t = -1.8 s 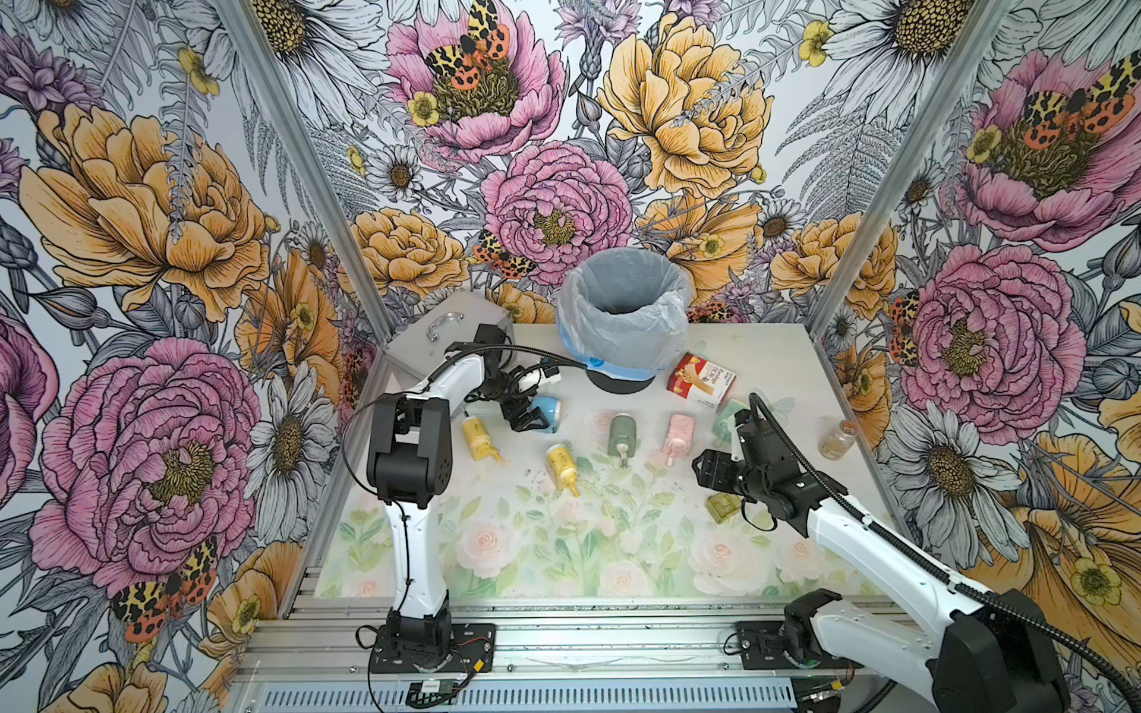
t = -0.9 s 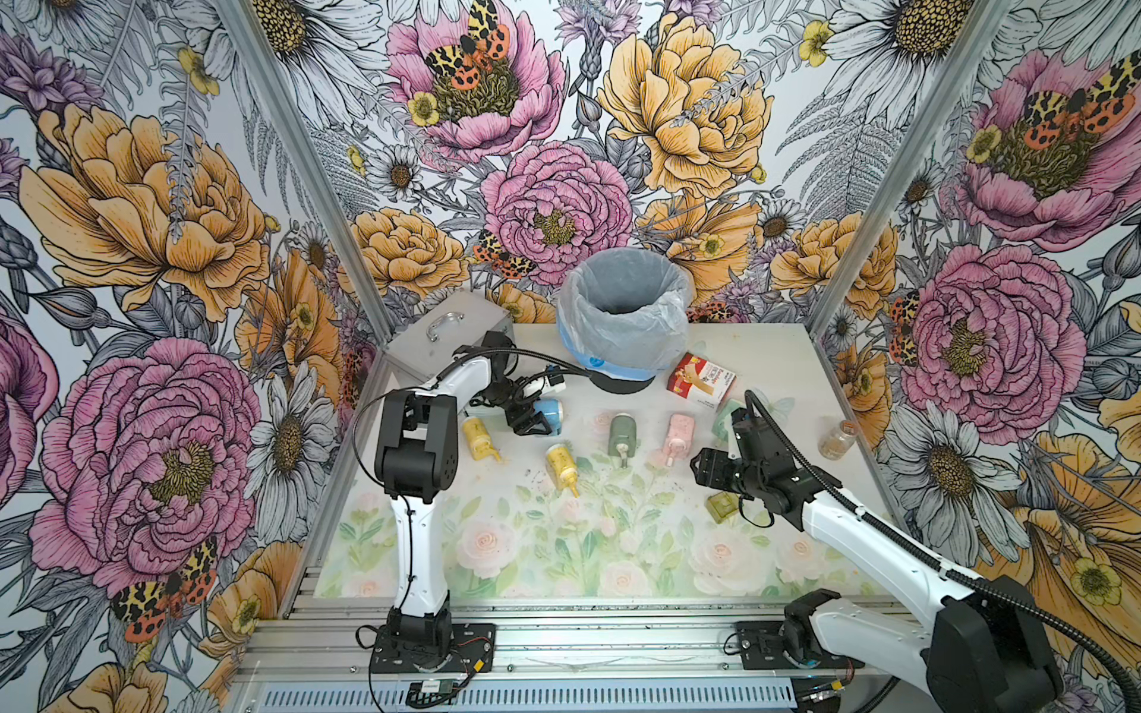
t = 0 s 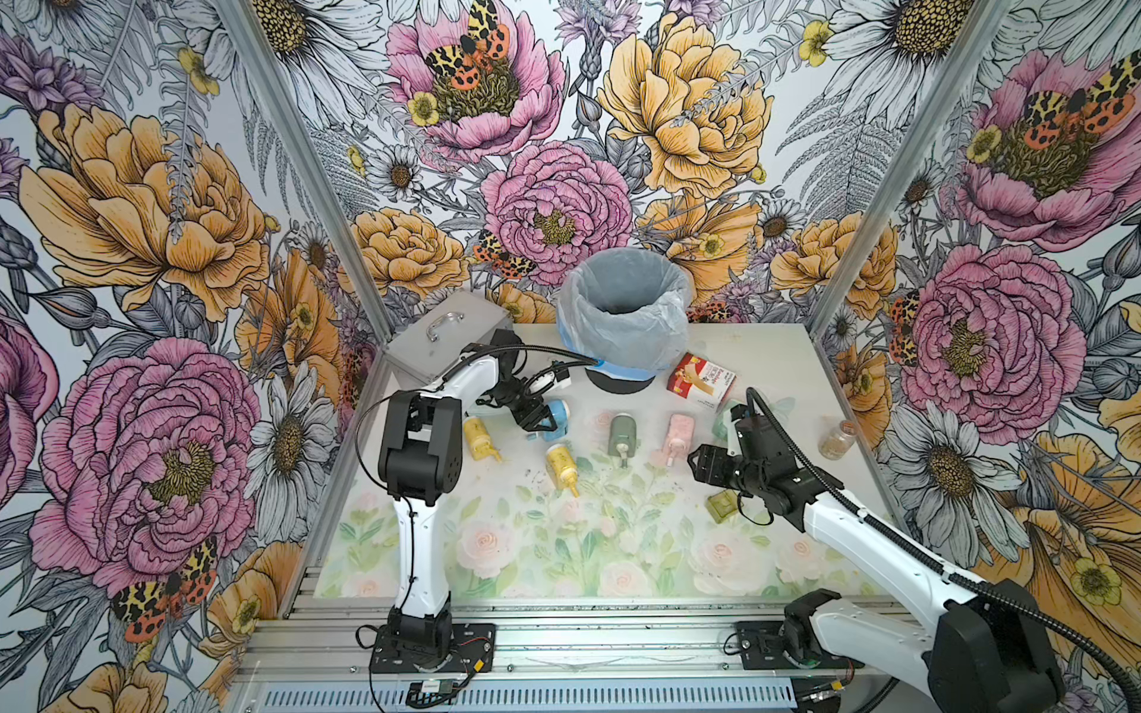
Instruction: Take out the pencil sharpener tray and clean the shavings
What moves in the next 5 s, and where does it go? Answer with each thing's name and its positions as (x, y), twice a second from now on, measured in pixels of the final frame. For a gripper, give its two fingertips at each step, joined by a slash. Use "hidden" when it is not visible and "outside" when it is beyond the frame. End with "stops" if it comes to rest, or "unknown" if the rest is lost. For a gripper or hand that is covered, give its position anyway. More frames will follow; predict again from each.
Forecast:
blue pencil sharpener: (553, 421) (556, 419) (556, 397) (570, 401) (583, 423) (596, 453) (606, 477) (609, 494) stops
clear blue shavings tray: hidden hidden hidden hidden hidden hidden (625, 488) (627, 504) stops
robot's left gripper: (546, 413)/(555, 429) (548, 411)/(558, 428) (547, 392)/(561, 408) (553, 381)/(569, 401) (579, 416)/(590, 440) (594, 448)/(601, 471) (602, 466)/(606, 485) (605, 484)/(606, 507) stops
robot's right gripper: (690, 458)/(720, 464) (689, 455)/(719, 461) (690, 452)/(720, 459) (690, 452)/(720, 457) (676, 446)/(702, 446) (655, 456)/(672, 443) (641, 483)/(648, 461) (631, 505)/(633, 481) (629, 515)/(628, 492) stops

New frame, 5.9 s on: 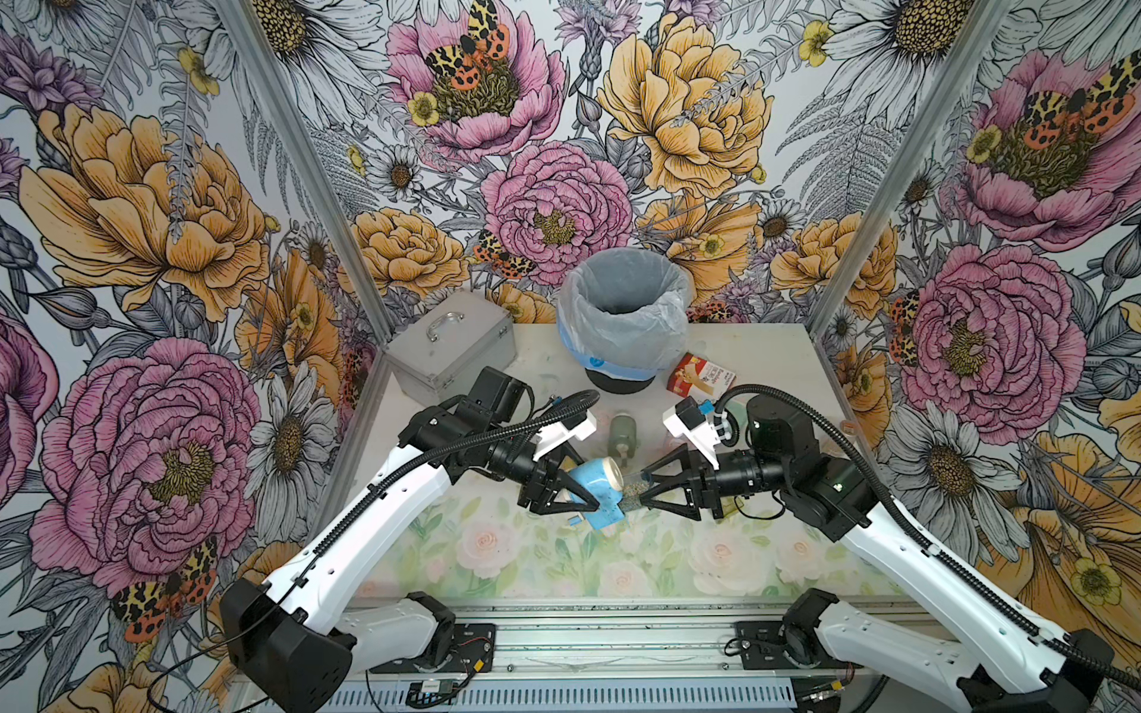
blue pencil sharpener: (599, 492) (590, 481) (579, 458) (568, 431) (554, 413) (537, 404) (521, 399) (513, 396) hidden hidden hidden
clear blue shavings tray: (628, 501) (631, 481) (635, 465) (633, 443) (624, 421) (615, 389) (613, 353) (615, 318) (618, 286) (619, 273) (619, 264)
robot's left gripper: (596, 482)/(596, 506) (587, 471)/(590, 495) (576, 449)/(582, 471) (561, 425)/(572, 442) (542, 409)/(560, 422) (522, 398)/(544, 410) (505, 396)/(530, 404) (499, 399)/(525, 405) (505, 408)/(530, 414) (507, 422)/(531, 428) (507, 427)/(532, 432)
robot's right gripper: (641, 497)/(642, 477) (645, 481)/(649, 462) (649, 467)/(654, 449) (646, 447)/(651, 430) (637, 422)/(643, 407) (627, 390)/(635, 377) (629, 350)/(640, 344) (622, 307)/(635, 310) (626, 279)/(638, 289) (626, 270)/(635, 285) (622, 261)/(628, 281)

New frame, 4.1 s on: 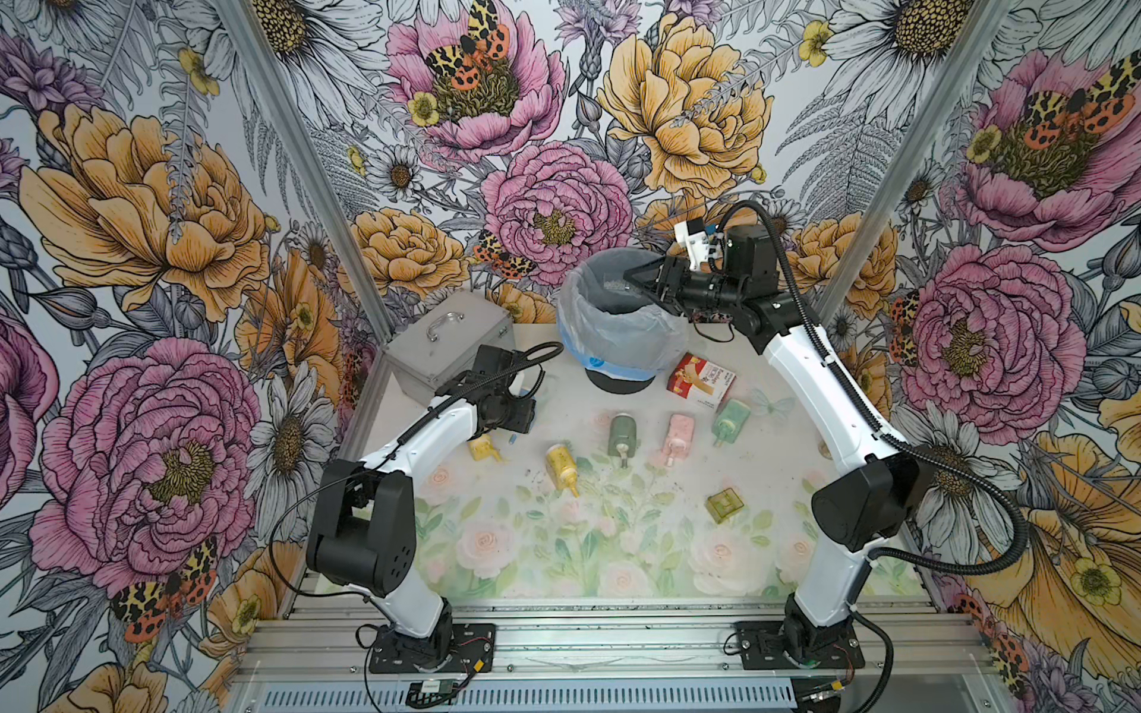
clear blue shavings tray: (619, 280) (619, 271) (619, 262) (620, 252) (622, 287) (634, 297) (636, 298) (642, 294) (649, 296) (650, 290) (658, 301)
robot's right gripper: (628, 274)/(638, 286) (625, 267)/(634, 283) (623, 259)/(628, 280) (630, 239)/(629, 265) (625, 254)/(617, 279) (631, 249)/(620, 273) (635, 258)/(624, 282) (636, 261)/(629, 287) (639, 282)/(635, 308) (642, 265)/(638, 292) (645, 289)/(645, 315)

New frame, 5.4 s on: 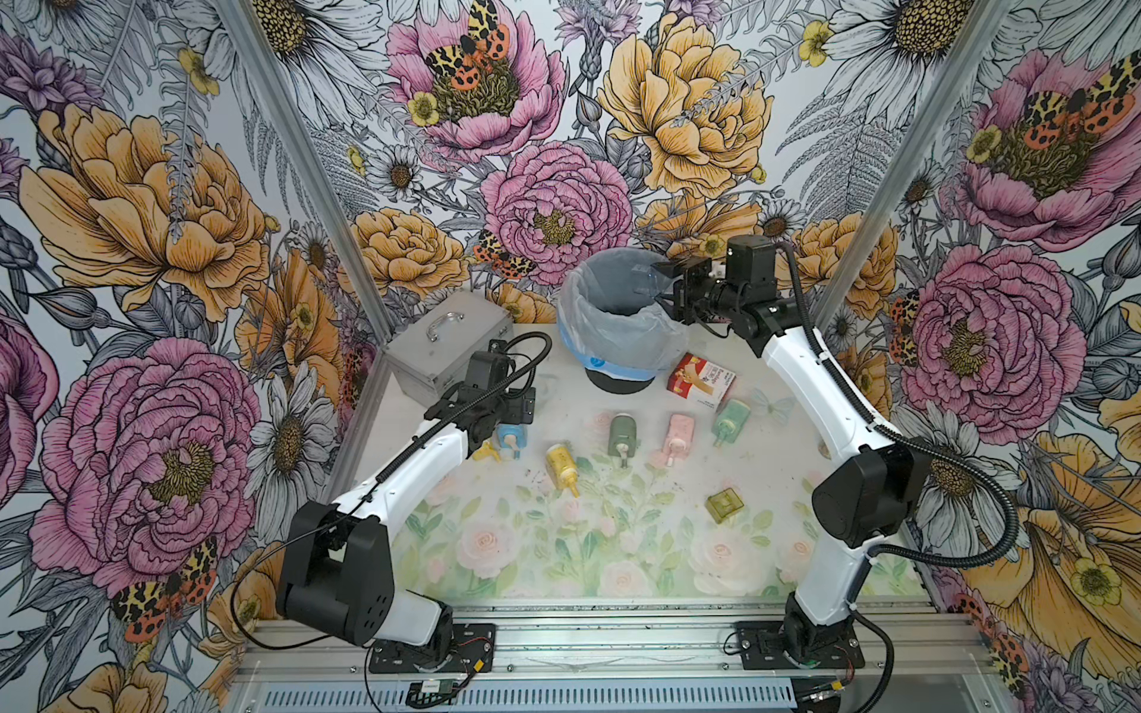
clear blue shavings tray: (667, 285) (691, 302) (710, 343) hidden hidden hidden hidden hidden hidden hidden hidden
robot's left gripper: (482, 394)/(527, 399) (475, 387)/(522, 389) (464, 385)/(509, 380) (449, 387)/(496, 374) (457, 385)/(505, 374) (475, 387)/(523, 382) (482, 388)/(530, 384) (492, 392)/(538, 389) (518, 407)/(565, 406) (533, 436)/(581, 433) (541, 447)/(589, 443)
robot's right gripper: (656, 265)/(656, 291) (684, 292)/(695, 312) (707, 335)/(726, 348) (737, 372)/(759, 384) (753, 407)/(777, 419) (771, 444)/(794, 460) (761, 485)/(784, 502) (755, 510)/(778, 527) (754, 514)/(776, 531) (750, 511)/(772, 527) (744, 511)/(766, 526)

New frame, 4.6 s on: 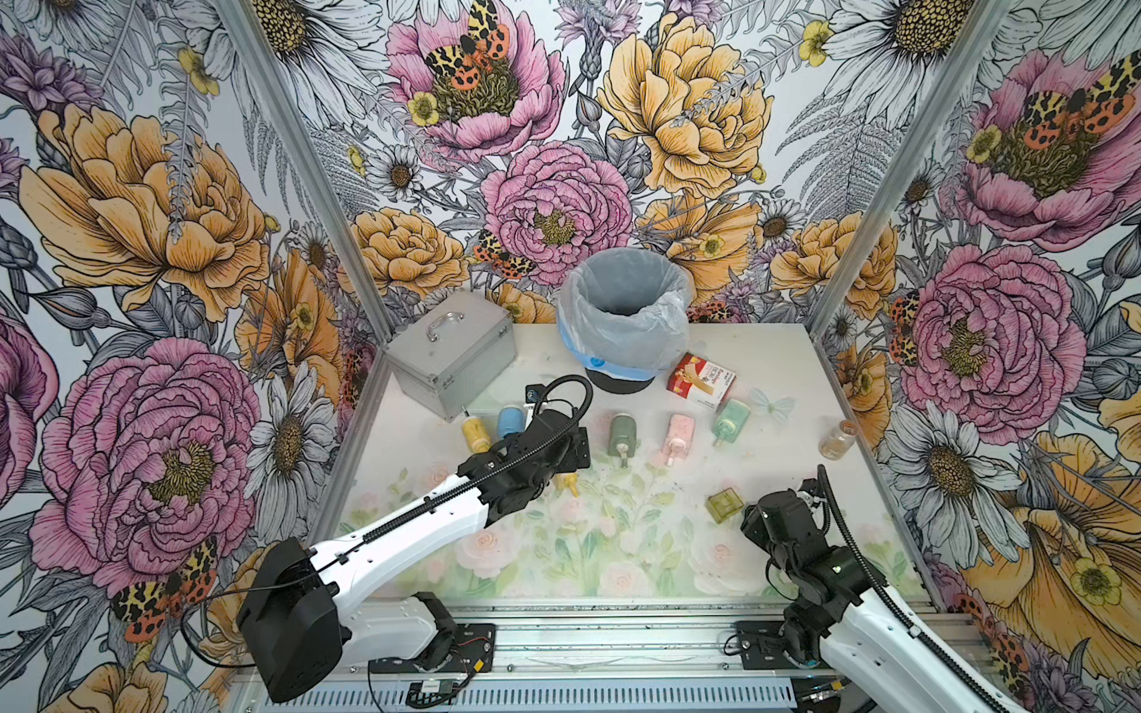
robot's left gripper: (534, 438)/(582, 435) (542, 448)/(590, 443) (543, 451)/(591, 446) (547, 459)/(594, 453) (546, 471)/(591, 460) (546, 473)/(588, 458) (546, 472)/(582, 458) (547, 472)/(575, 462) (543, 475)/(564, 469) (547, 466)/(569, 463) (567, 472)/(589, 476)
robot's right gripper: (749, 511)/(770, 527) (744, 511)/(766, 526) (737, 516)/(764, 534) (734, 512)/(760, 530) (732, 513)/(760, 530) (735, 507)/(762, 524) (736, 505)/(764, 522) (738, 505)/(765, 522) (741, 506)/(768, 523) (739, 504)/(768, 518) (726, 499)/(754, 508)

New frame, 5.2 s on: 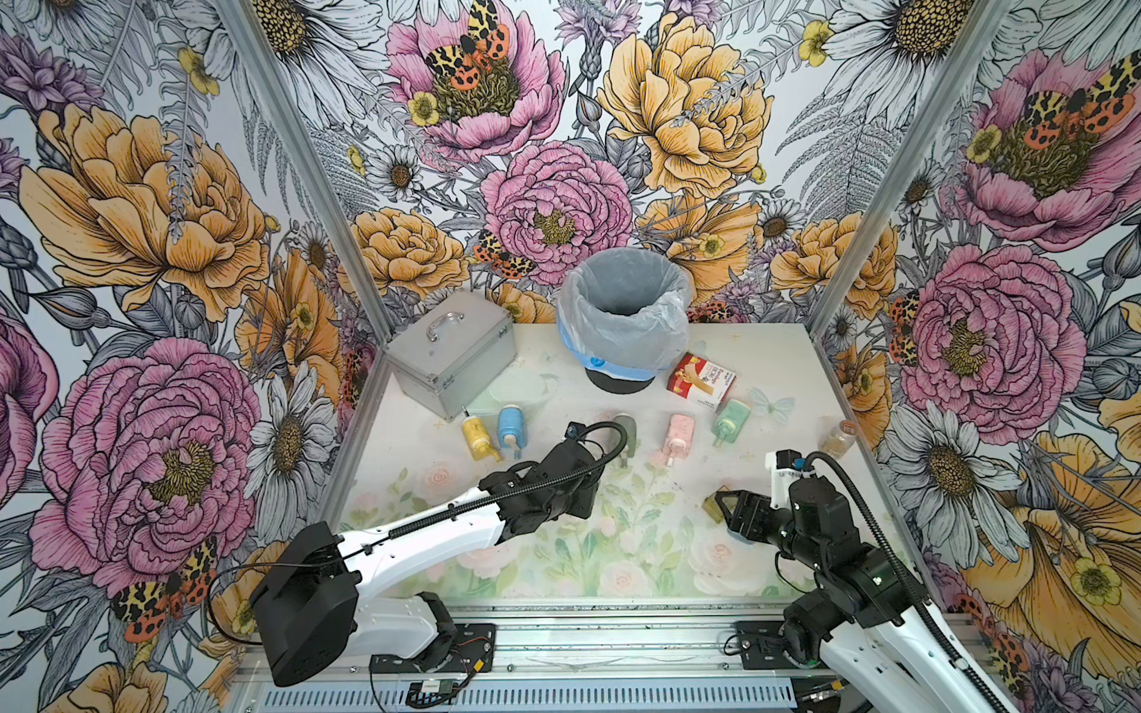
robot's left gripper: (573, 480)/(595, 486) (607, 493)/(625, 507) (623, 490)/(636, 505) (619, 473)/(628, 488) (623, 476)/(627, 492) (626, 483)/(626, 499) stops
robot's right gripper: (717, 496)/(744, 503) (686, 491)/(705, 488) (674, 503)/(682, 492) (667, 496)/(671, 483) (658, 494)/(662, 476) (654, 499)/(653, 473) (643, 496)/(642, 476) stops

